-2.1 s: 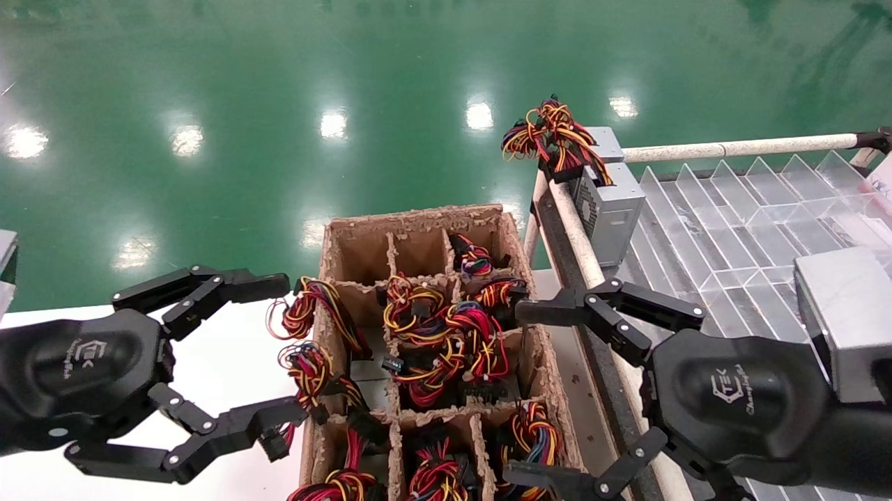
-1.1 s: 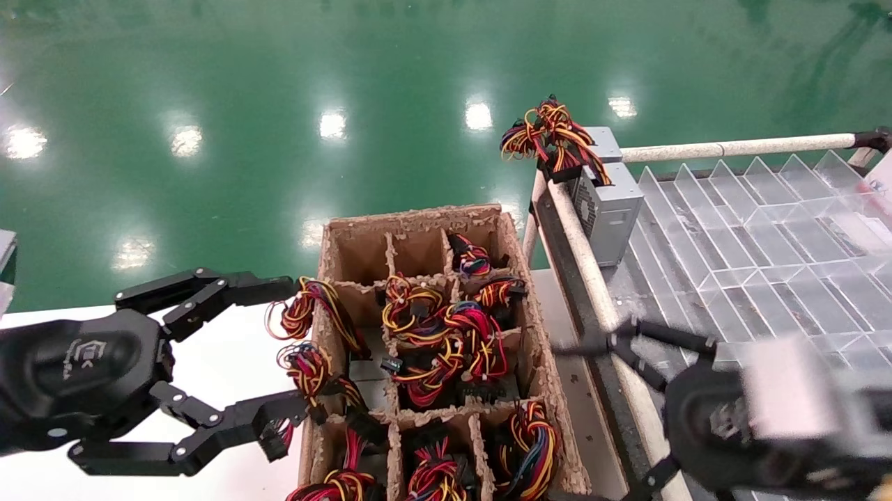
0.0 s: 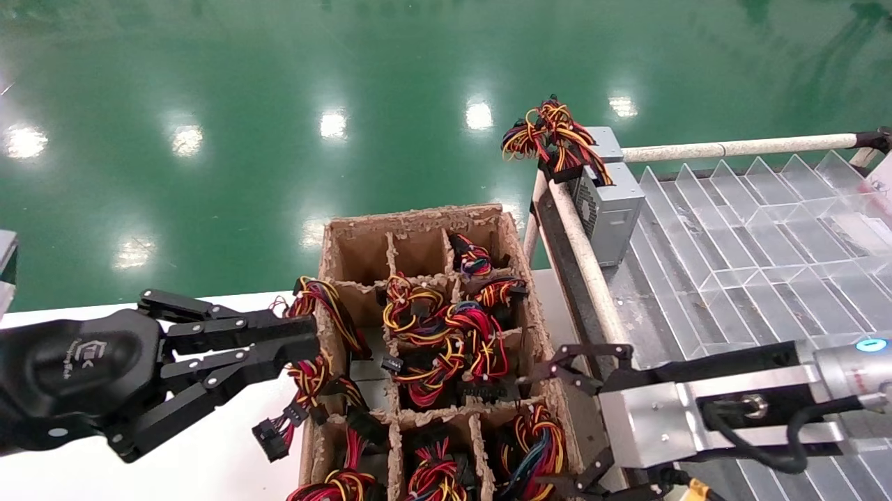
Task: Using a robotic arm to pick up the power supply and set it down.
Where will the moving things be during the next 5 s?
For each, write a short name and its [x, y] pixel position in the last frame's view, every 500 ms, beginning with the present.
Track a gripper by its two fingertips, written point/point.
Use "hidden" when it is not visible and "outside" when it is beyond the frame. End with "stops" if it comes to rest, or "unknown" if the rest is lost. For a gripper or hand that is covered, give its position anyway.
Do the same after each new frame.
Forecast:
grey power supply with coloured cables: [527, 468] [527, 468] [526, 469] [525, 446] [539, 311] [603, 144] [670, 141] [679, 200] [652, 213] [659, 208] [663, 209]
robot's right gripper: [530, 428]/[519, 353] [521, 411]/[513, 365] [519, 396]/[516, 378] [518, 352]/[518, 346] [598, 118]/[600, 111] outside outside [776, 21]/[780, 17] [739, 45]/[742, 42] [757, 33]/[760, 30] [744, 46]/[747, 43]

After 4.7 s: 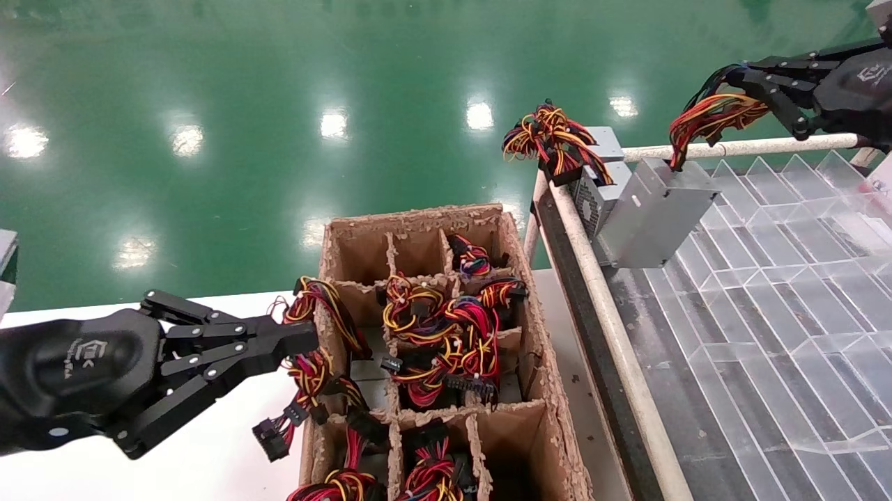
grey power supply with coloured cables: [662, 205] [663, 212] [651, 227] [638, 242] [639, 243] [641, 245] stops
robot's left gripper: [275, 325]/[275, 319] [275, 325]/[275, 319] [275, 325]/[275, 319] [275, 325]/[275, 319] [275, 325]/[275, 319] [275, 325]/[275, 319] [275, 325]/[275, 319] [275, 325]/[275, 319] [275, 329]/[274, 315] [272, 349]/[267, 299] [260, 375]/[253, 283]
robot's right gripper: [758, 35]/[761, 32] [734, 46]/[737, 43] [703, 67]/[706, 65] [676, 102]/[679, 99] [680, 102]/[683, 98] [685, 114]/[700, 97] [669, 109]/[708, 66] [618, 162]/[661, 105] [569, 227]/[604, 164] [532, 294]/[559, 219] [514, 374]/[531, 272]

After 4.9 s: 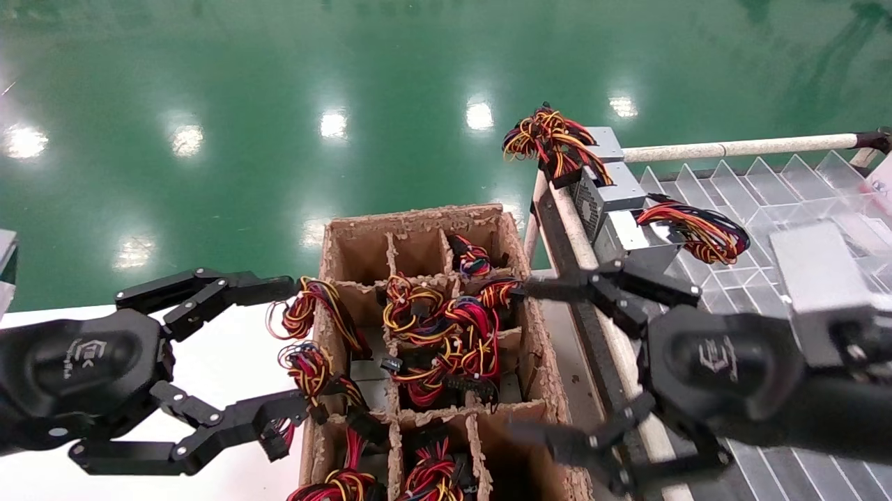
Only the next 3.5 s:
robot's right gripper: [515, 358]/[534, 262] [513, 405]/[526, 290] [513, 399]/[526, 287] stops

